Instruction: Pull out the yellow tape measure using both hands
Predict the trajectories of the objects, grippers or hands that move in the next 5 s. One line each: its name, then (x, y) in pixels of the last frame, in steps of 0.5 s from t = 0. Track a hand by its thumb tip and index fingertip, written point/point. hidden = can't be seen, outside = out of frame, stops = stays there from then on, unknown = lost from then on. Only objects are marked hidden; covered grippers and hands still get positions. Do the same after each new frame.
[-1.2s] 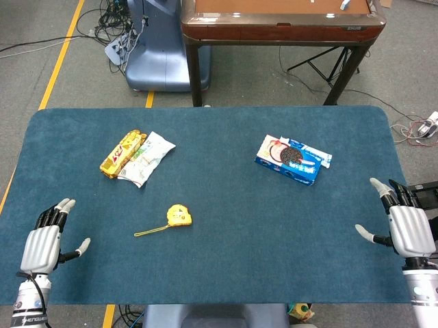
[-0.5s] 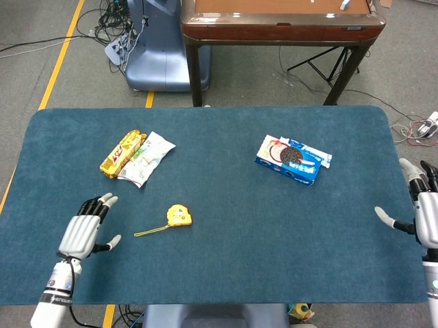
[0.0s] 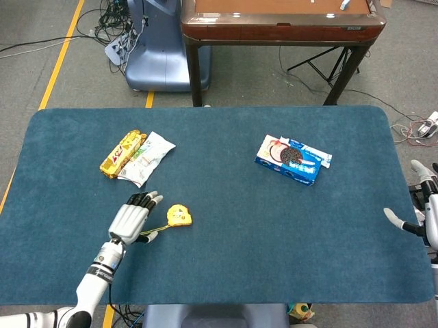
yellow tape measure: (179, 216) (179, 216) (179, 215) (179, 214) (179, 213) (178, 207) (175, 196) (175, 189) (177, 188) (181, 189) (183, 191)
left robot hand: (156, 232)/(162, 197) (176, 230)/(184, 197) (175, 227)/(183, 197) (176, 225)/(182, 198) (178, 224)/(183, 200) (178, 219)/(181, 194) (176, 208)/(177, 182) (177, 202)/(175, 174) (180, 200)/(178, 172) (183, 202)/(182, 174) (186, 203)/(184, 176)
right robot hand: (385, 209)/(412, 161) (393, 212)/(422, 165) (397, 213)/(427, 167) (401, 215)/(433, 169) (403, 216)/(434, 171) (384, 212)/(409, 165) (322, 205)/(333, 155) (251, 202)/(251, 152) (216, 198)/(213, 150) (202, 196)/(197, 149) (197, 197)/(194, 149)

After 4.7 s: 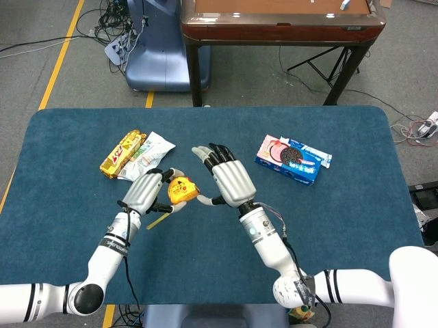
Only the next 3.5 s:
yellow tape measure: (183, 190) (183, 191) (181, 192) (179, 191) (179, 191) (178, 191) (168, 192) (155, 196)
left robot hand: (185, 203)/(183, 175) (186, 204)/(184, 176) (183, 204)/(182, 177) (182, 204)/(180, 176) (181, 203)/(179, 176) (180, 202)/(178, 176) (170, 203)/(169, 178) (155, 207)/(154, 183)
right robot hand: (198, 196)/(193, 149) (198, 195)/(194, 148) (200, 188)/(198, 145) (203, 179)/(200, 157) (204, 176)/(203, 169) (207, 176)/(205, 173) (220, 168)/(218, 164) (243, 156)/(241, 153)

